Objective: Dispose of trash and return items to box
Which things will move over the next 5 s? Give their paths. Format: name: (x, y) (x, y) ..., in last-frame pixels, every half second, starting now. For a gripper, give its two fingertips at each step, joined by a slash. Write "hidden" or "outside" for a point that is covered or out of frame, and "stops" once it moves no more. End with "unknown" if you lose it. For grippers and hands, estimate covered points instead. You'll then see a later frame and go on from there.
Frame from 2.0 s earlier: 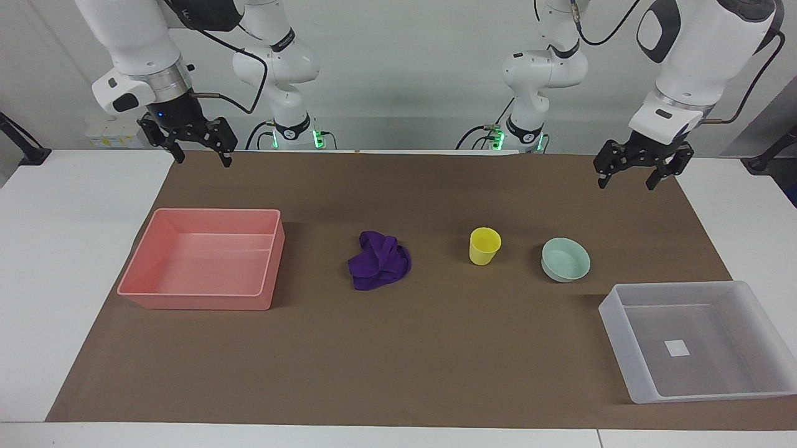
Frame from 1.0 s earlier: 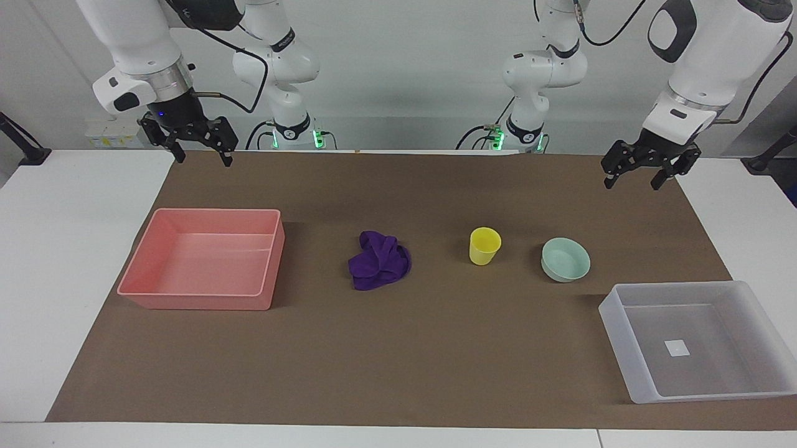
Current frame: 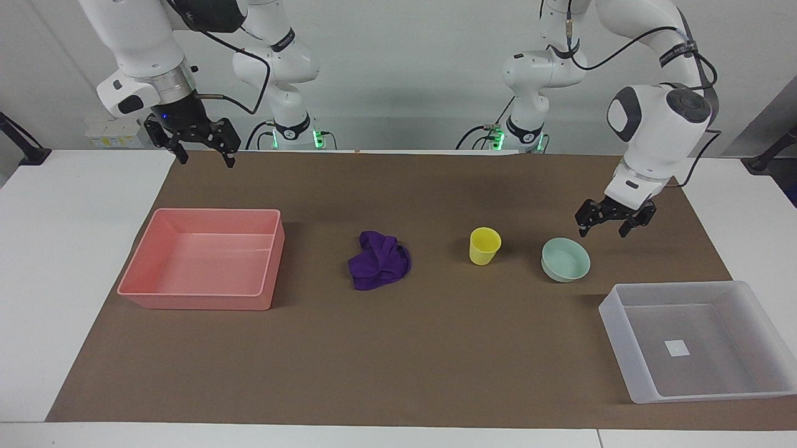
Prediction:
mint green bowl: (565, 260) (565, 260) (565, 260) (560, 257) (590, 250) (650, 271) (680, 320) (674, 332) (670, 338) stops
robot's left gripper: (584, 236)/(620, 236) (571, 250)/(605, 249) (563, 257)/(595, 257) (575, 260)/(579, 260) (613, 252)/(614, 252) (673, 272)/(675, 272) (701, 319)/(703, 319) (694, 332)/(696, 331) (687, 337)/(692, 337) (682, 331)/(717, 328) (628, 277)/(670, 279)
robot's right gripper: (187, 161)/(230, 164) (209, 178)/(252, 180) (249, 197)/(290, 198) (293, 227)/(332, 227) (324, 245)/(361, 243) (353, 258)/(388, 254) (357, 262)/(391, 258) (360, 261)/(393, 257) (365, 263)/(398, 258) (369, 263)/(390, 261) (378, 263)/(382, 263)

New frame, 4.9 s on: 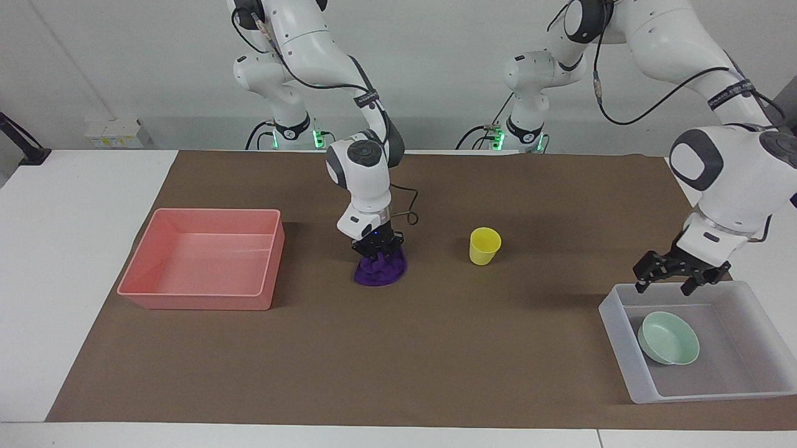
purple cloth: (380, 264) (377, 264) (367, 250) (345, 233) (305, 226) (257, 228) (222, 241) (220, 264) (224, 275) stops
yellow cup: (484, 245) (484, 245) (484, 245) (484, 245) (483, 246) (519, 256) (595, 275) (662, 300) (680, 321) (676, 332) (675, 335)
robot's left gripper: (643, 291)/(685, 293) (575, 247)/(614, 250) (510, 246)/(546, 249) (490, 246)/(521, 250) (493, 249)/(498, 249) (521, 255)/(522, 255) (614, 274)/(615, 274) (688, 297)/(689, 297) (696, 320)/(696, 320) (692, 331)/(693, 331) (684, 329)/(714, 326)
robot's right gripper: (378, 263)/(382, 263) (377, 261)/(380, 261) (369, 245)/(373, 245) (346, 222)/(350, 222) (304, 215)/(308, 215) (255, 218)/(260, 217) (213, 230)/(218, 230) (216, 258)/(220, 258) (224, 272)/(228, 272) (227, 274)/(231, 273) (221, 274)/(237, 273)

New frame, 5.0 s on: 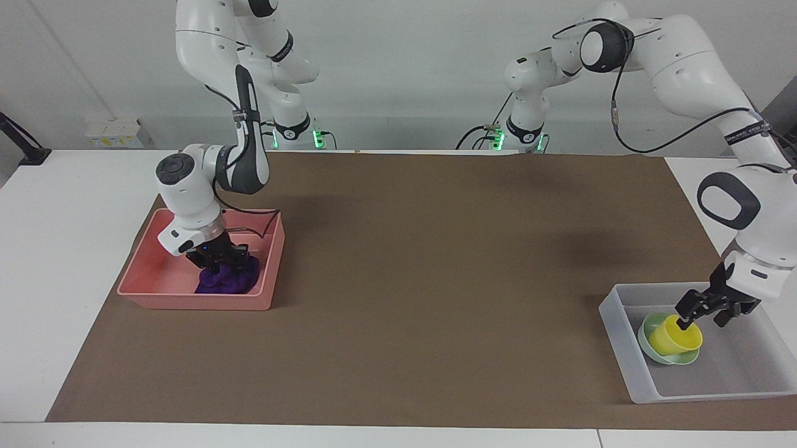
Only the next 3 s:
robot's left gripper: (685, 327)/(717, 324) (641, 274)/(687, 278) (600, 217)/(645, 223) (616, 179)/(663, 185) (613, 179)/(660, 185) (610, 177)/(657, 183) (608, 169)/(655, 176)
robot's right gripper: (220, 274)/(237, 273) (203, 267)/(240, 265) (211, 246)/(249, 248) (203, 219)/(243, 222) (186, 191)/(230, 193) (176, 165)/(222, 168) (179, 164)/(224, 167)

